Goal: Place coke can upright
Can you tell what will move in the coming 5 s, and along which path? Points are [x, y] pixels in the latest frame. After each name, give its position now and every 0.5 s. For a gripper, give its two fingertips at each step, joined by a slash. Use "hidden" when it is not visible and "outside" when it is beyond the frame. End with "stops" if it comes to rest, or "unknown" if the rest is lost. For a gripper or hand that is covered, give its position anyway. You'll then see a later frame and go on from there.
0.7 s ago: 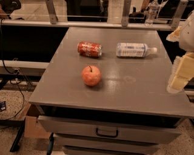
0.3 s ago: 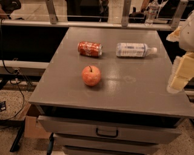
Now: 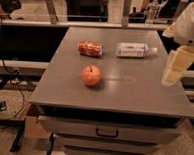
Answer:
red coke can: [90, 49] [90, 49] [90, 49] [90, 49] [90, 49] [90, 49] [90, 49] [90, 49] [91, 48] [91, 47] [97, 39]
robot gripper: [166, 83]/[165, 74] [147, 66]/[147, 59] [134, 58]/[134, 51] [124, 55]/[124, 48] [113, 51]/[115, 44] [101, 54]/[103, 45] [94, 56]/[96, 45] [86, 56]/[89, 45] [84, 56]/[87, 44] [85, 55]/[87, 44] [90, 46]/[92, 37]

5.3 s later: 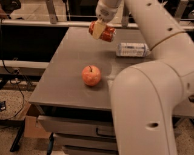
red coke can: [102, 31] [114, 23] [125, 30] [131, 41] [132, 47] [133, 53] [134, 56] [134, 59] [135, 61] [137, 62] [137, 62]
robot gripper: [95, 37]/[97, 29] [105, 29]/[106, 21] [116, 34]/[116, 26] [123, 44]/[123, 34] [125, 50]/[125, 40] [127, 56]/[127, 45] [128, 59]/[129, 49] [129, 62]/[130, 51] [130, 64]/[132, 54] [138, 68]/[137, 51] [152, 74]/[145, 45]

